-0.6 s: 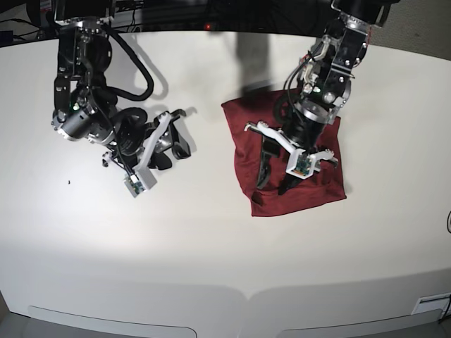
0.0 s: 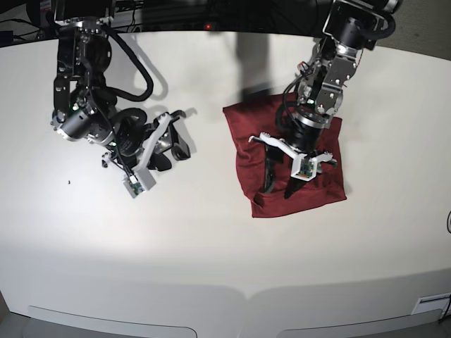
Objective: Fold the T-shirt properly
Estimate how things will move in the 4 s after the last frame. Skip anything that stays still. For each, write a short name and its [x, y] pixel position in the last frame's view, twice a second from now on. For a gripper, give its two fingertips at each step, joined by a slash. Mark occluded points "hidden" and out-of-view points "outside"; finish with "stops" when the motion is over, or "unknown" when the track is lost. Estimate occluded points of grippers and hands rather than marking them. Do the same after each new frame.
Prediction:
robot's left gripper: [278, 186]/[261, 181] [282, 201]/[266, 193] [317, 206]/[300, 196] [380, 169]/[361, 162] [395, 79]/[377, 72] [394, 13]/[376, 6] outside outside outside
robot's right gripper: [192, 163]/[176, 174] [192, 163]/[176, 174] [173, 171]/[156, 180] [134, 139]/[117, 147] [119, 36]/[101, 47] outside outside outside outside

